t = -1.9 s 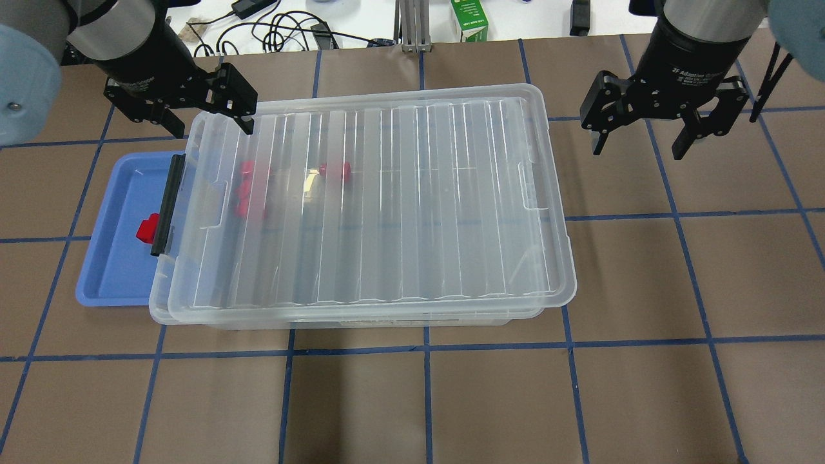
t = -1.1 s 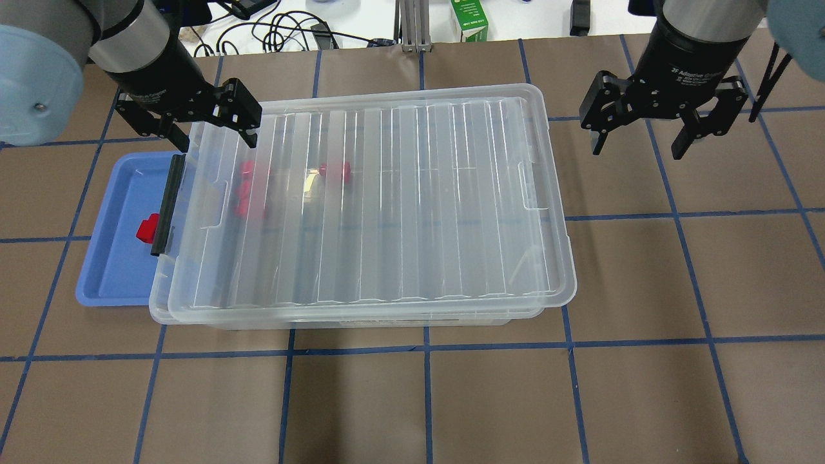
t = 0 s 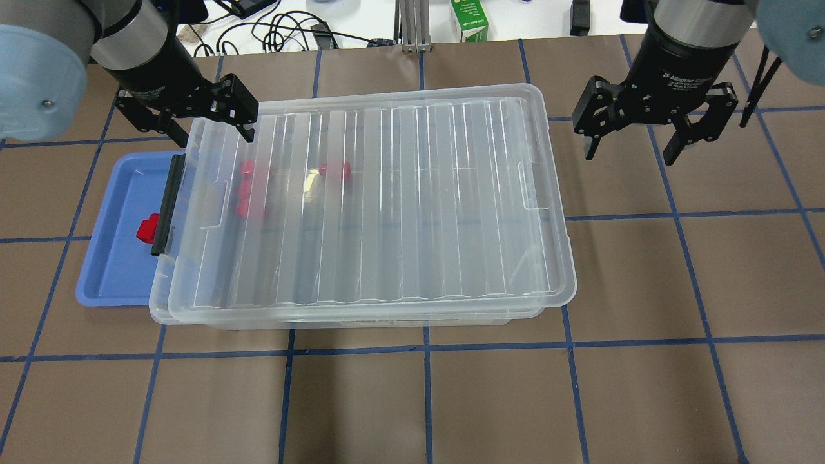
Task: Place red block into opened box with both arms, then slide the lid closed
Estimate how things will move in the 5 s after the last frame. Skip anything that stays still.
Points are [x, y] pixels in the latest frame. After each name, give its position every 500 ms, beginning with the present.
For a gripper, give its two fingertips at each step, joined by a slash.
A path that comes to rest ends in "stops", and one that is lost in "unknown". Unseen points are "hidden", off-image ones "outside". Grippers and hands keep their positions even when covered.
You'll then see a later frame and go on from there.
clear plastic lid: [371, 201] [371, 201] [371, 201] [371, 201] [371, 201] [371, 201] [371, 201] [382, 200] [400, 199] [419, 198] [453, 197]
robot's left gripper: [188, 142]/[249, 137] [187, 134]/[248, 128] [187, 132]/[248, 126] [187, 132]/[248, 127] [188, 134]/[249, 128] [184, 133]/[245, 128] [174, 132]/[237, 128] [174, 134]/[237, 131] [173, 136]/[237, 133] [171, 133]/[235, 130] [133, 135]/[194, 130]
robot's right gripper: [591, 155]/[663, 160] [580, 143]/[649, 148] [558, 145]/[621, 150] [547, 145]/[605, 149] [543, 151]/[599, 156] [540, 157]/[595, 161] [539, 161]/[593, 165] [545, 159]/[599, 161] [559, 156]/[613, 156] [587, 153]/[640, 151] [620, 150]/[674, 146]

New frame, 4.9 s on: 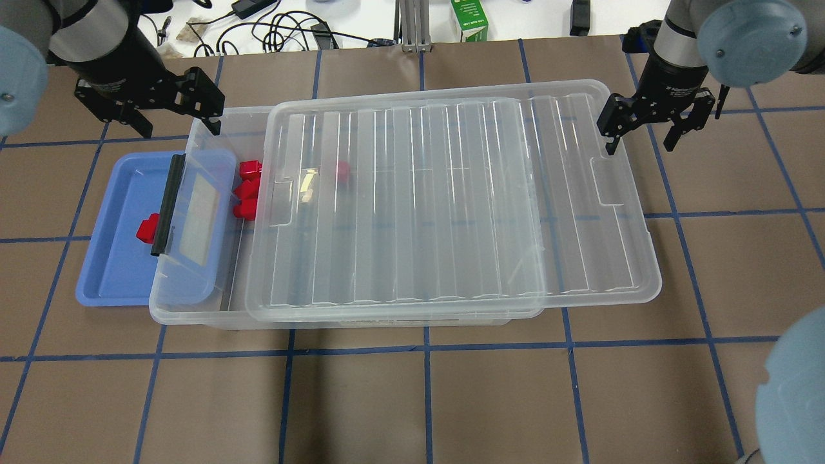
clear plastic lid: [446, 197] [474, 196] [484, 196] [492, 196] stops
red block: [149, 229] [149, 229] [149, 229] [149, 229] [149, 229] [148, 229] [144, 225] [104, 180] [119, 135] [177, 138] [227, 170]
robot's left gripper: [151, 133]/[214, 129] [87, 146]/[142, 138] [63, 174]/[108, 170] [91, 199]/[132, 196] [118, 220]/[154, 217] [131, 232]/[164, 229] [144, 233]/[158, 231] [102, 194]/[117, 193] [97, 138]/[116, 138] [182, 134]/[202, 133] [222, 176]/[240, 175]
robot's right gripper: [612, 151]/[666, 147] [641, 149]/[694, 144] [654, 150]/[707, 143] [658, 150]/[711, 143] [661, 147]/[715, 140] [674, 125]/[734, 117] [696, 121]/[766, 111] [690, 134]/[764, 126] [677, 151]/[754, 144] [652, 162]/[727, 152] [628, 165]/[705, 161]

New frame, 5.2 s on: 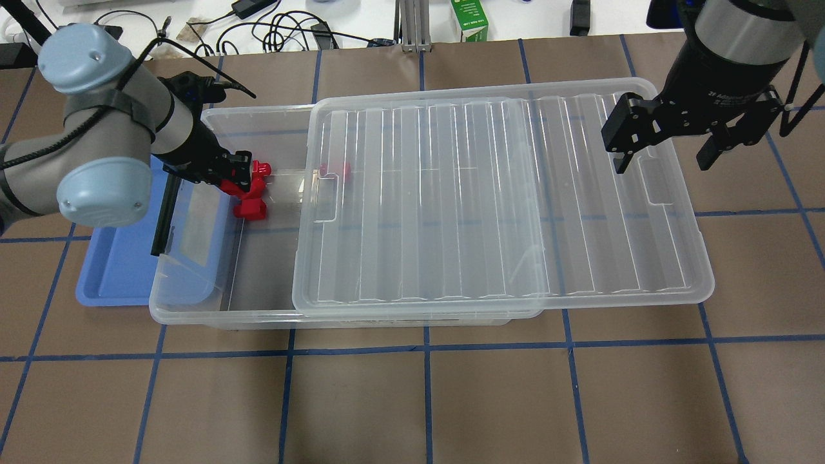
red block: [236, 182] [249, 204] [254, 216] [261, 228] [268, 240] stops
robot's left gripper: [229, 187]/[247, 187] [242, 208]/[260, 208] [248, 223]/[266, 222] [249, 228]/[270, 227] [240, 216]/[268, 215] [199, 164]/[244, 161] [155, 117]/[220, 115] [141, 107]/[213, 109] [153, 123]/[220, 126] [160, 130]/[224, 134] [149, 129]/[217, 134]
robot's right gripper: [620, 167]/[696, 164] [606, 179]/[681, 179] [612, 187]/[688, 186] [613, 189]/[689, 188] [620, 187]/[697, 186] [644, 185]/[722, 184] [685, 164]/[762, 166] [712, 148]/[779, 142] [724, 152]/[784, 143] [705, 175]/[762, 167] [695, 183]/[750, 175]

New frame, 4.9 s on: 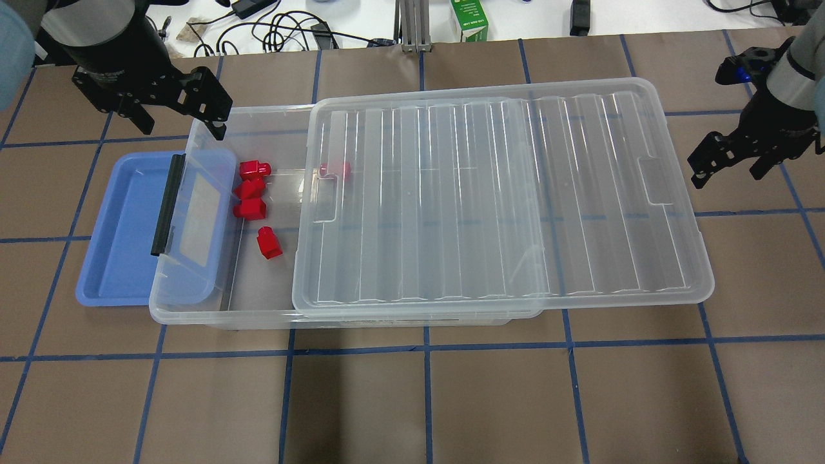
clear plastic lid: [494, 196] [494, 196] [469, 197] [441, 199] [412, 200] [388, 202] [375, 202] stops
robot's right gripper: [698, 182]/[753, 174] [686, 182]/[739, 176] [672, 184]/[725, 179] [637, 184]/[690, 181] [599, 184]/[654, 183] [573, 181]/[629, 183] [564, 183]/[620, 185] [564, 177]/[620, 179] [579, 148]/[641, 150] [589, 160]/[659, 164] [586, 181]/[657, 185]

